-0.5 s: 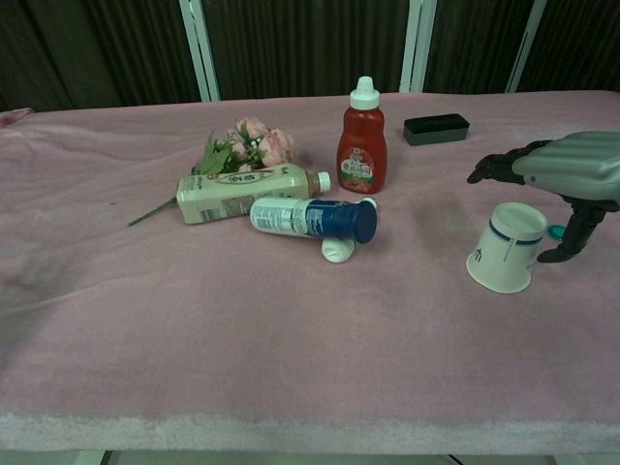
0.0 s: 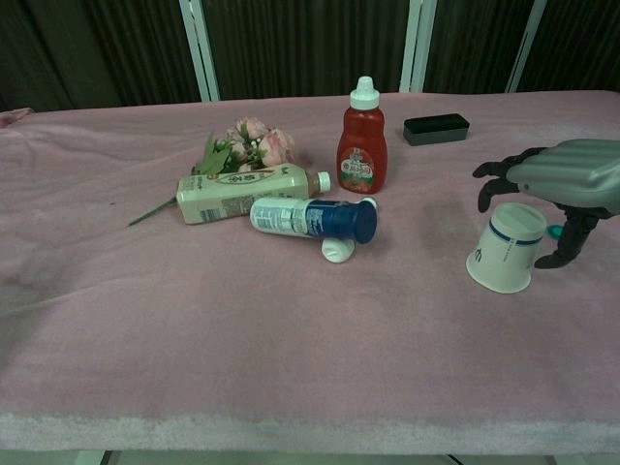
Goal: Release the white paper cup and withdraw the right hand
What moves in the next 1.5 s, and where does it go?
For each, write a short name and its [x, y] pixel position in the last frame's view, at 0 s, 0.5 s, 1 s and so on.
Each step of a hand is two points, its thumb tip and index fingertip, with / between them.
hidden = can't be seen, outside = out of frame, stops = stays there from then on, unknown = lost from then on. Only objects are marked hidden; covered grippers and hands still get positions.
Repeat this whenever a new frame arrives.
white paper cup: [506, 248] [537, 218] [560, 209] [562, 210]
right robot hand: [537, 264]/[482, 209] [559, 232]/[527, 182] [580, 224]/[550, 176] [618, 174]/[601, 117]

